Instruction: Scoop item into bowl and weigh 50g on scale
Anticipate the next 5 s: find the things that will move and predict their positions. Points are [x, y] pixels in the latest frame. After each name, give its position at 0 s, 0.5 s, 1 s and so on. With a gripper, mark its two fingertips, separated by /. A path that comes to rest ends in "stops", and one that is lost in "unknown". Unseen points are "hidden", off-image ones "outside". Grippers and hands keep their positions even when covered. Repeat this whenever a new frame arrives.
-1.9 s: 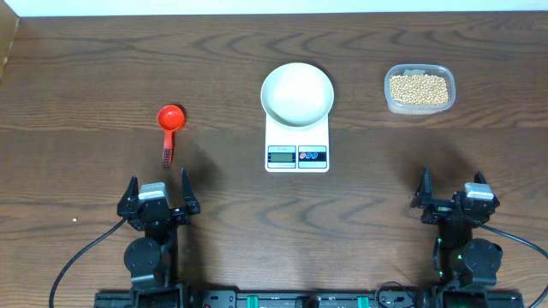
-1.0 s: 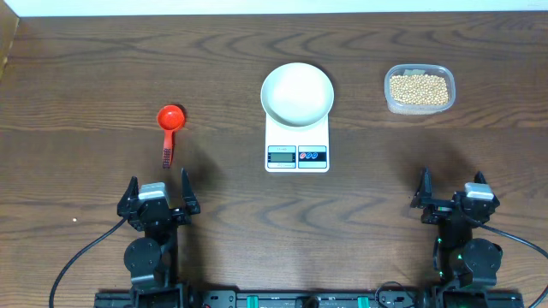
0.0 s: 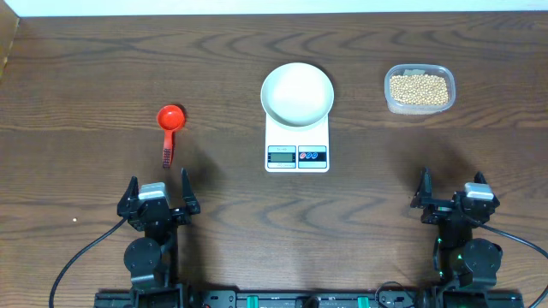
robot's left gripper: [137, 178]/[183, 172] [137, 178]/[183, 172] [137, 178]/[183, 172] [137, 178]/[183, 172] [137, 178]/[183, 172] [137, 178]/[183, 172] [137, 178]/[183, 172] [137, 178]/[183, 172] [137, 178]/[183, 172] [137, 179]/[182, 173] [139, 143]/[186, 143]

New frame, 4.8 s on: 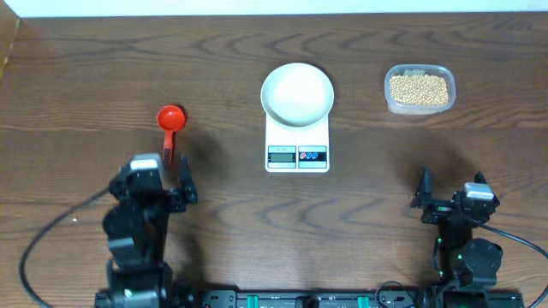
red measuring scoop: [170, 130] [170, 130] [170, 130] [170, 130] [170, 130] [170, 130] [170, 130] [165, 115] [161, 97] [194, 89] [223, 83]
robot's left gripper: [137, 160]/[184, 158] [143, 109]/[185, 107] [136, 91]/[174, 85] [137, 91]/[175, 87] [144, 113]/[172, 109] [155, 124]/[173, 121] [158, 118]/[167, 117] [164, 120]/[165, 120] [143, 89]/[143, 88] [184, 87]/[185, 86] [211, 80]/[212, 79]
robot's right gripper: [425, 169]/[475, 174] [425, 169]/[474, 174] [425, 169]/[474, 174] [425, 169]/[474, 174] [425, 169]/[474, 174] [425, 169]/[474, 174] [425, 169]/[474, 174] [425, 169]/[474, 174] [425, 169]/[474, 174] [425, 169]/[474, 174] [415, 170]/[464, 170]

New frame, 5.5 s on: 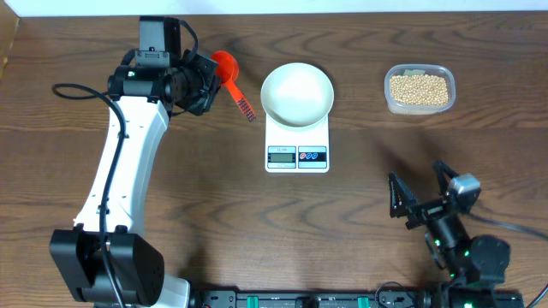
red measuring scoop: [231, 80] [250, 82] [268, 85] [280, 89] [287, 95] [294, 101] [296, 104] stops
robot's left gripper: [220, 81]/[220, 79] [230, 82]/[230, 81] [258, 89]/[258, 88] [273, 97]/[274, 95] [285, 107]/[285, 106] [284, 110]/[284, 109] [284, 110]/[284, 109] [284, 110]/[284, 109] [284, 110]/[284, 109] [284, 110]/[284, 109] [280, 124]/[288, 96]
robot's right gripper: [391, 172]/[431, 160] [372, 126]/[401, 109] [324, 118]/[343, 100] [310, 116]/[319, 109] [305, 114]/[312, 111] [303, 115]/[309, 113] [302, 118]/[307, 116] [299, 117]/[304, 115] [300, 115]/[303, 113] stops

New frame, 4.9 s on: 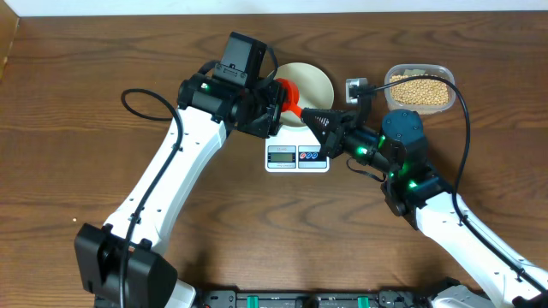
red measuring scoop: [295, 103] [310, 99] [355, 88] [426, 96] [425, 98] [423, 101] [423, 103] [422, 104] stops
robot's left gripper: [281, 121]/[287, 99] [276, 123]/[287, 94] [259, 111]/[279, 97] [265, 120]/[267, 120] [290, 149]/[291, 149] [306, 162]/[308, 163] [309, 155]/[310, 155] [300, 149]/[301, 149] stops
robot's right gripper: [303, 113]/[303, 113] [320, 107]/[320, 107] [367, 96]/[367, 96] [433, 104]/[433, 104] [432, 107]/[432, 107] [431, 110]/[431, 110] [431, 111]/[431, 111] [430, 112]/[430, 112] stops

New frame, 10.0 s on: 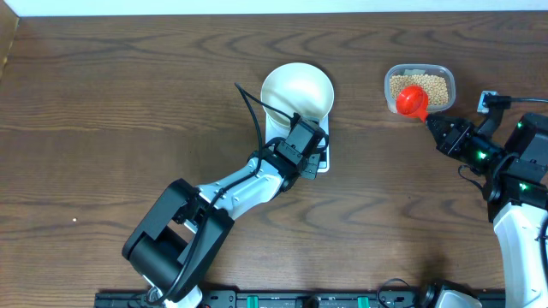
red measuring scoop: [420, 110] [420, 110] [420, 110] [429, 102] [452, 82] [472, 62] [471, 69] [471, 75] stops
robot's left gripper: [305, 154]/[306, 154] [304, 153]/[305, 153] [297, 158]/[298, 158] [249, 117]/[250, 117] [184, 86]/[185, 85] [184, 89]/[186, 89] [192, 91]/[194, 91] [249, 140]/[251, 140] [246, 156]/[281, 175] [244, 147]/[279, 168] [244, 147]/[279, 168]
robot's right gripper: [428, 118]/[428, 118] [428, 118]/[428, 118] [428, 118]/[428, 118] [432, 112]/[432, 112] [467, 87]/[467, 87] [478, 68]/[478, 68] [473, 75]/[473, 75] [475, 78]/[475, 78] stops

